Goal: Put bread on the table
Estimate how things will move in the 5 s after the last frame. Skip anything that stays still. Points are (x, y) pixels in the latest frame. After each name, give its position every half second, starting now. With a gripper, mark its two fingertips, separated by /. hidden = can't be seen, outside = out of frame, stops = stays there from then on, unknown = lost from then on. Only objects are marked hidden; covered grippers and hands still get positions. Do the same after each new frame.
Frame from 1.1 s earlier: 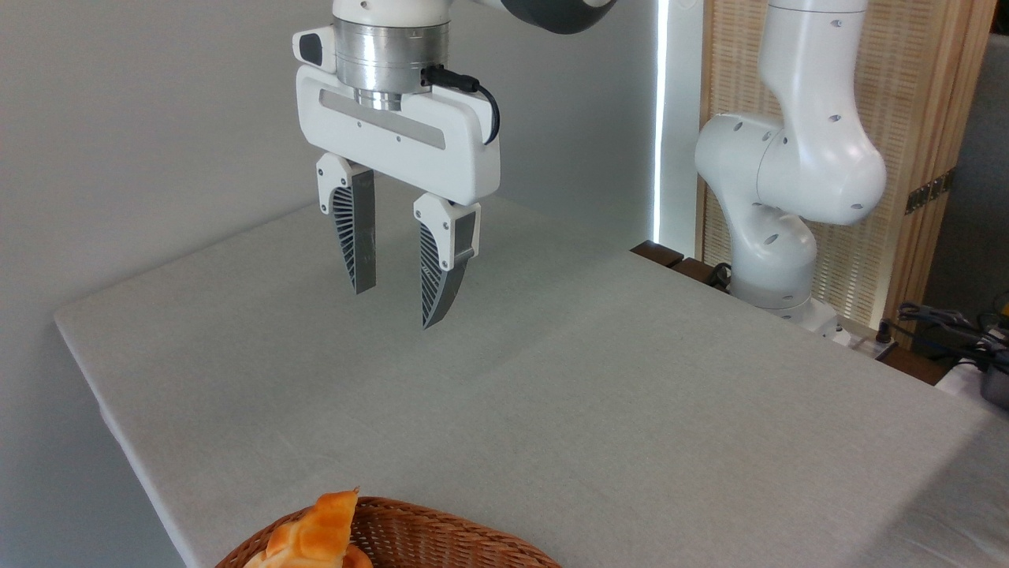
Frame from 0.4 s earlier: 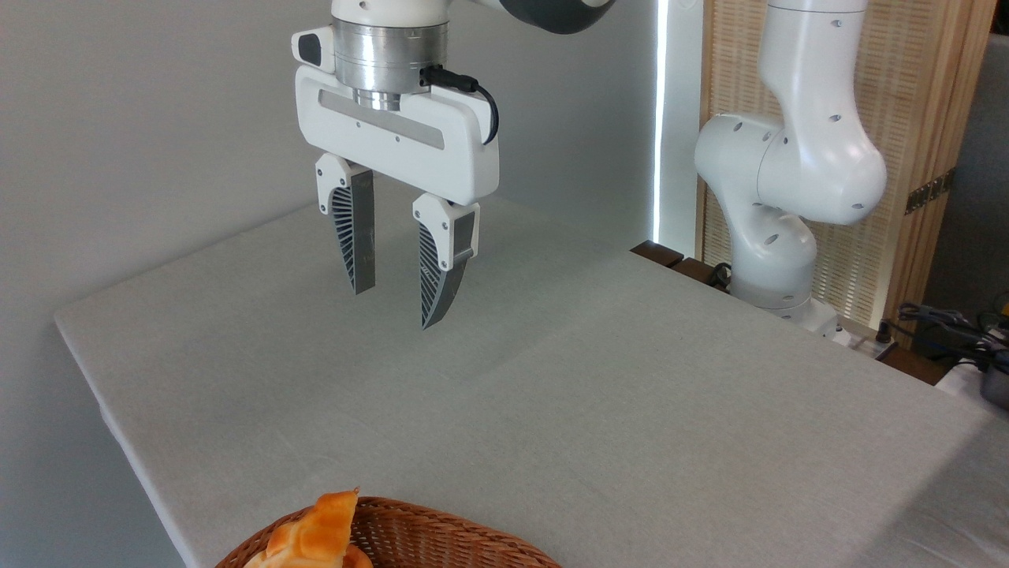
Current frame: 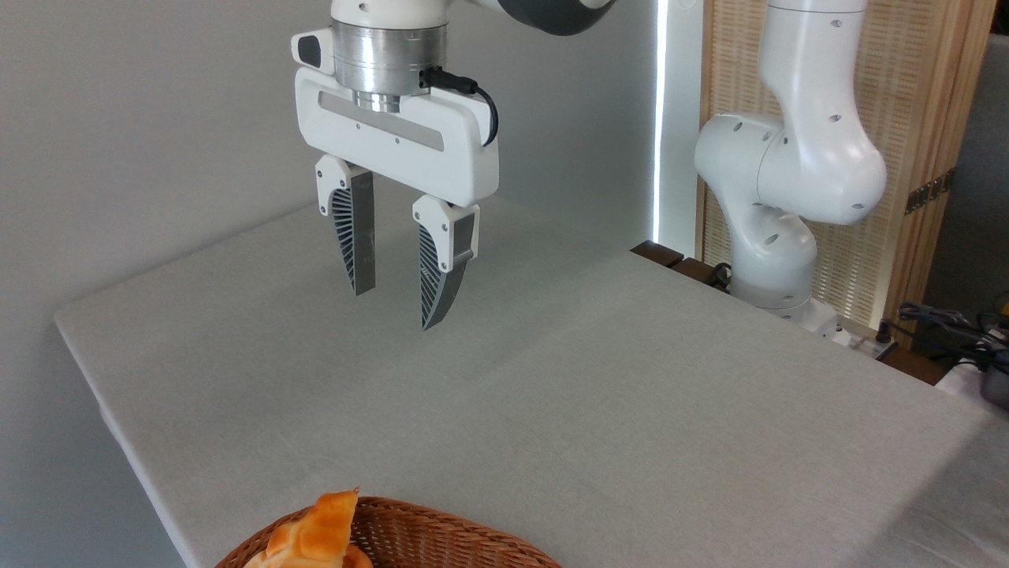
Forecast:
braided golden bread loaf: (301, 557) (301, 557) (301, 557) (301, 557) (300, 558) (297, 561) (295, 563) (283, 540) (360, 441) (432, 407) (456, 410)
robot gripper: (364, 292)/(427, 328) (348, 321)/(413, 359) (293, 417)/(364, 465) (273, 481)/(343, 530) (264, 524)/(329, 566) (272, 535)/(325, 566) (281, 546)/(320, 566) (285, 492)/(316, 527) (366, 382)/(394, 417) (434, 354)/(460, 385) (446, 354)/(480, 388)

